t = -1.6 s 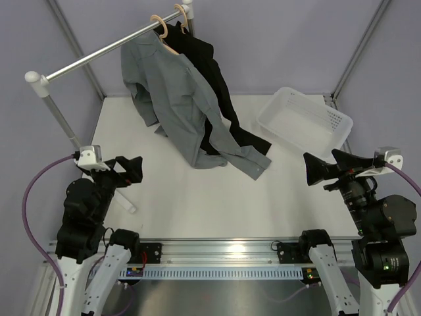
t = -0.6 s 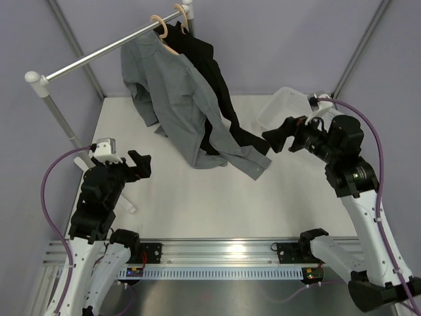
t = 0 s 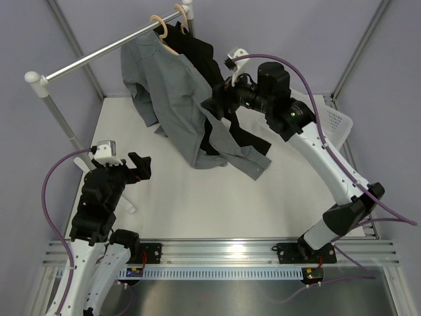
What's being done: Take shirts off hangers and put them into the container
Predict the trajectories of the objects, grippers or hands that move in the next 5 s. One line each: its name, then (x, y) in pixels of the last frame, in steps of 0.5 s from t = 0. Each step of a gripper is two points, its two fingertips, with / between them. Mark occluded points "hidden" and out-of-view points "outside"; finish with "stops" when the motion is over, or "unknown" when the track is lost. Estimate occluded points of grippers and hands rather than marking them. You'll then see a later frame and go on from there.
gray shirt: (182, 105) (181, 106) (181, 107) (181, 110) (184, 117) (191, 146) (193, 156) (194, 158) (195, 159) stops
peach plastic hanger: (166, 54) (164, 55) (162, 57) (163, 63) (168, 75) (178, 126) (182, 143) (183, 144) (184, 145) (181, 145) (178, 145)
robot's left gripper: (126, 159)/(150, 157) (127, 160)/(150, 157) (128, 161)/(151, 158) (128, 161)/(151, 158) (128, 161)/(151, 158) (136, 150)/(158, 151) (175, 135)/(195, 140) (179, 127)/(199, 129) (187, 122)/(194, 123) (186, 124)/(189, 125) (179, 125)/(182, 126)
robot's right gripper: (202, 104)/(219, 87) (185, 88)/(200, 72) (187, 82)/(190, 78) (186, 82)/(190, 78) (196, 90)/(199, 86) (210, 151)/(213, 148) (214, 169)/(217, 166) (214, 169)/(217, 165) (214, 168)/(217, 164) (212, 173)/(220, 161) (211, 164)/(222, 148)

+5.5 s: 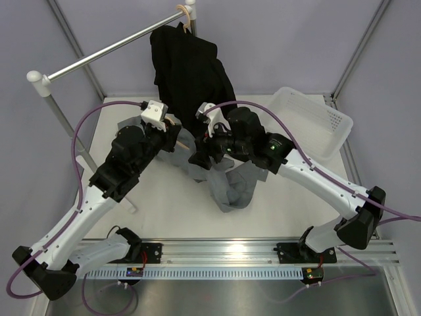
gray shirt: (196, 163) (196, 163) (195, 164) (191, 168) (192, 170) (193, 170) (194, 171) (194, 172) (194, 173) stops
peach plastic hanger: (175, 145) (174, 146) (172, 146) (166, 147) (167, 147) (168, 147) (169, 146) (170, 146) (173, 147) (178, 148) (181, 149)
robot's left gripper: (177, 125)/(180, 126) (176, 125)/(179, 125) (166, 123)/(169, 123) (153, 122)/(156, 122) (152, 123)/(155, 122) (156, 120)/(159, 120) (157, 120)/(160, 121) (156, 121)/(159, 121) (155, 122)/(158, 122) (161, 120)/(164, 120) (166, 122)/(169, 122)
robot's right gripper: (189, 160)/(198, 147) (185, 154)/(191, 146) (192, 153)/(192, 153) (201, 182)/(201, 182) (206, 191)/(209, 188) (214, 162)/(230, 153) (207, 162)/(220, 155) (220, 160)/(220, 160) (230, 175)/(230, 175) (238, 174)/(256, 164) (210, 165)/(226, 149)

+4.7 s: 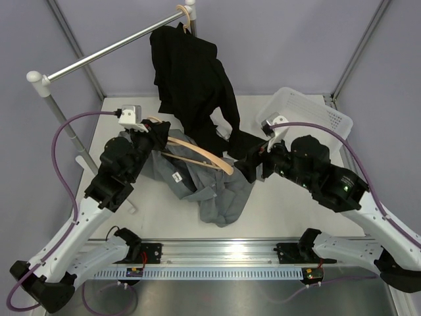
peach plastic hanger: (181, 148) (182, 149) (182, 151) (190, 154) (208, 160) (223, 157) (215, 126) (174, 93) (157, 70) (152, 64) (150, 72)
robot's left gripper: (166, 121)/(169, 121) (168, 123)/(171, 123) (168, 123)/(171, 123) (155, 120)/(178, 122) (132, 133)/(158, 133) (155, 148)/(177, 150) (143, 153)/(167, 154) (129, 160)/(155, 158) stops
robot's right gripper: (234, 163)/(253, 148) (200, 167)/(213, 150) (199, 161)/(203, 157) (206, 164)/(209, 160) (229, 174)/(232, 171) (248, 174)/(251, 170) (249, 150)/(253, 146) (189, 105)/(193, 101) (175, 86)/(179, 82) (172, 84)/(176, 80) (176, 104)/(194, 88)

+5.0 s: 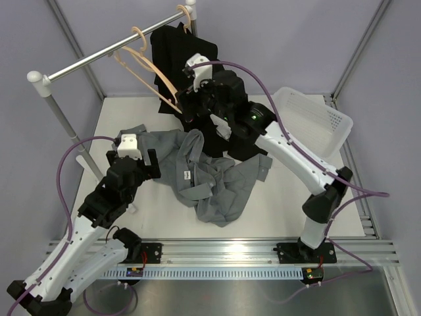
gray shirt: (196, 175) (196, 175) (196, 175) (196, 175) (206, 180) (226, 166) (247, 152) (273, 127) (304, 94) (321, 83) (310, 105)
robot's right gripper: (178, 104)/(197, 88) (221, 161)/(241, 149) (203, 190)/(222, 182) (190, 186)/(210, 183) (213, 192)/(213, 192) (270, 133)/(270, 133) (284, 97)/(284, 97) (295, 73)/(295, 73) (352, 12)/(352, 12) outside (324, 50)/(324, 50)

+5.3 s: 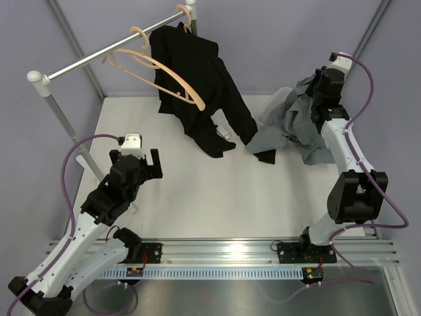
peach plastic hanger: (153, 71) (153, 72) (154, 73) (155, 74) (155, 75) (153, 76) (153, 77) (154, 78) (151, 78) stops
robot's right gripper: (316, 82)/(316, 82) (308, 129)/(308, 129) (302, 131)/(307, 134) (304, 94)/(325, 102) (271, 137)/(291, 146) (267, 137)/(284, 148) (272, 139)/(277, 143) (287, 118)/(287, 118) (308, 112)/(308, 112) (293, 127)/(300, 131) (309, 97)/(329, 109)

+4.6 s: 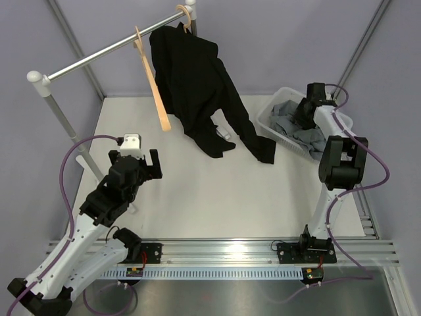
robot's right gripper: (294, 123)/(304, 128) (310, 108)/(330, 120) (297, 149)/(316, 160) (309, 145)/(311, 147) (317, 106)/(317, 106) (306, 134)/(308, 135) (309, 105)/(327, 114) (272, 81)/(297, 80) (218, 74)/(237, 61) (207, 73)/(222, 63) (209, 69)/(213, 66)

